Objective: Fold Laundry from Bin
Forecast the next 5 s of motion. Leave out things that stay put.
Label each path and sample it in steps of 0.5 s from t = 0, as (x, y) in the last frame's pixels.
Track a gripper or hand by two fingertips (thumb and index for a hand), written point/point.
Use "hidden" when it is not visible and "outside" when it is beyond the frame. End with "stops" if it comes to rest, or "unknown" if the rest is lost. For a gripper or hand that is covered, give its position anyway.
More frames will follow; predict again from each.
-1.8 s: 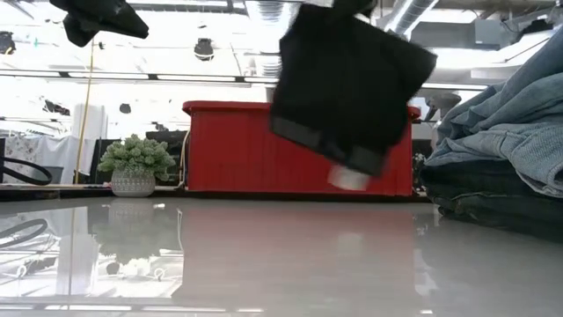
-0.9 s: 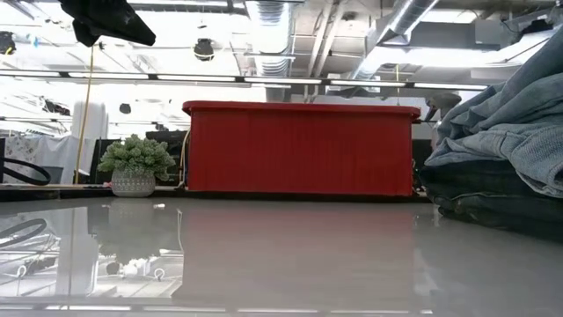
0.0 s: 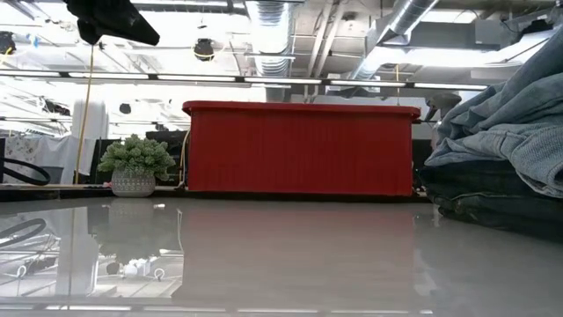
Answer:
folded black garment: hidden hidden (541, 31) (541, 43) (541, 49) (541, 50) (541, 51) (543, 51) (547, 51) stops
robot's left gripper: (160, 40)/(160, 38) (164, 47)/(165, 46) (166, 51)/(167, 50) (174, 48)/(175, 47) outside outside outside outside outside (436, 10)/(436, 2) (411, 14)/(411, 9)

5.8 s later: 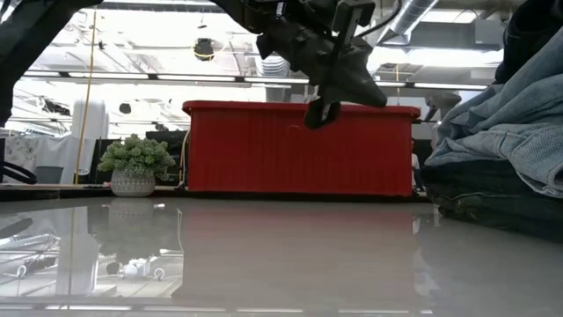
folded black garment: (550, 51) hidden hidden (334, 77) stops
stack of folded jeans: (532, 150) (510, 150) (400, 148) (372, 151) (366, 151) stops
robot's left gripper: (382, 100)/(382, 100) (364, 90)/(364, 90) (293, 53)/(293, 53) outside outside (198, 34)/outside (160, 113)/(186, 68) (198, 131)/(223, 75) (193, 110)/(213, 48) (202, 94)/(223, 28) (235, 21)/outside
robot's right gripper: outside outside (488, 236)/(488, 236) (384, 133)/(388, 133) (417, 74)/(429, 79) (403, 96)/(417, 116) (401, 126)/(412, 147) (385, 124)/(398, 150) (378, 117)/(392, 150) (398, 89)/(404, 128) (384, 106)/(392, 150)

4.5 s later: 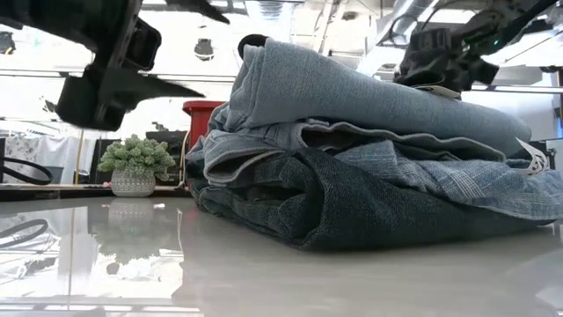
folded black garment: (336, 77) (336, 77) (336, 77) (338, 76) (337, 79) (334, 83) (333, 86) (334, 88) (340, 94) (344, 99) (337, 97)
stack of folded jeans: (366, 151) (366, 151) (366, 151) (366, 151) (367, 153) (369, 155) (370, 156) (371, 158) (376, 160) (379, 162) (375, 159)
robot's left gripper: (202, 94)/(223, 28) (235, 21)/outside (174, 179)/(214, 127) (201, 162)/(231, 109) (216, 157)/(237, 95) (223, 177)/(250, 115) (198, 188)/(237, 133) (191, 215)/(237, 163) (198, 219)/(242, 171) (209, 216)/(249, 175) (228, 201)/(249, 177)
robot's right gripper: (398, 89)/(404, 128) (384, 106)/(392, 150) (382, 113)/(392, 154) (382, 114)/(392, 155) (383, 114)/(393, 155) (384, 114)/(393, 155) (384, 115)/(394, 156) (383, 118)/(394, 158) (395, 154)/(410, 194) (373, 180)/(388, 224) (360, 198)/(364, 208)

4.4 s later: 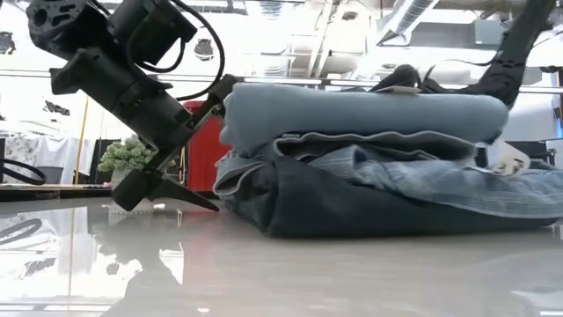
folded black garment: (345, 100) (339, 97) (332, 95) (327, 88) (323, 59) (320, 30) (318, 13) hidden hidden (295, 7) (290, 47)
stack of folded jeans: (380, 162) (376, 160) (371, 157) (367, 149) (362, 121) (357, 92) (346, 68) (326, 52) (306, 35) (303, 46) (290, 75)
robot's left gripper: (207, 216)/(248, 174) (223, 207)/(252, 175) (247, 177)/(253, 169) (263, 161)/(268, 153) (270, 127)/(274, 119) (278, 108)/(281, 100) (275, 68)/(278, 61) (274, 37)/(276, 30) (261, 28)/(262, 24) (267, 34)/(267, 30) (272, 73)/(273, 70)
robot's right gripper: (384, 180)/(401, 223) (357, 195)/(363, 210) (354, 180)/(358, 189) (355, 156)/(358, 165) (351, 131)/(354, 141) (340, 102)/(344, 111) (332, 74)/(335, 83) (327, 42)/(329, 51) (303, 25)/(304, 33) (304, 28)/(304, 35) (300, 64)/(300, 70)

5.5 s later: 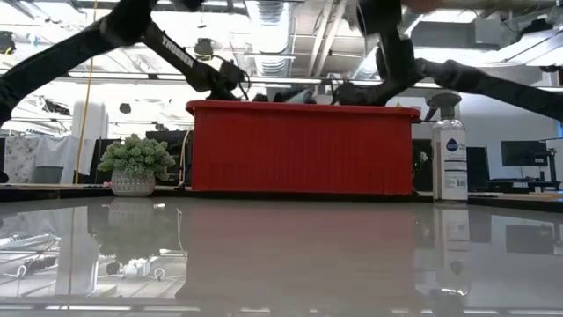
hand on the left: outside outside outside (163, 13)/(125, 62) outside outside outside (185, 9)/(157, 76) outside outside outside
hand on the right: (394, 0)/(413, 9) (435, 0)/(461, 30) (477, 0)/(508, 52) (501, 0)/(537, 65) outside outside outside (417, 25)/(471, 58) outside outside outside
robot's left gripper: (268, 126)/(269, 124) (265, 161)/(267, 159) (258, 165)/(269, 156) (260, 144)/(269, 135) (266, 104)/(273, 93) (291, 76)/(292, 75) (288, 124)/(288, 124) (282, 157)/(282, 157) (295, 76)/(295, 76) outside outside
robot's right gripper: (290, 125)/(291, 130) (304, 158)/(307, 161) (315, 158)/(326, 171) (323, 143)/(334, 155) (330, 111)/(341, 123) (315, 89)/(315, 89) (304, 137)/(304, 137) (305, 154)/(305, 154) (326, 78)/(326, 78) outside outside

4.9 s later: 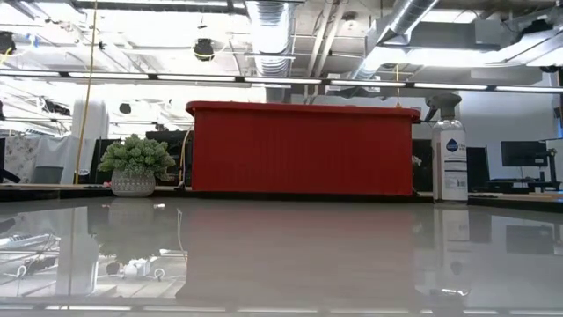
robot's left gripper: outside outside outside (185, 33)/(185, 33) (145, 40)/(145, 40) (147, 49)/(147, 49) (145, 54)/(145, 54) (140, 57)/(140, 57) (139, 62)/(139, 62) (138, 70)/(138, 70) (138, 72)/(138, 72)
robot's right gripper: outside outside outside (504, 3)/(502, 5) (518, 12)/(516, 15) outside/(520, 1) outside outside outside (485, 31)/(476, 34) outside

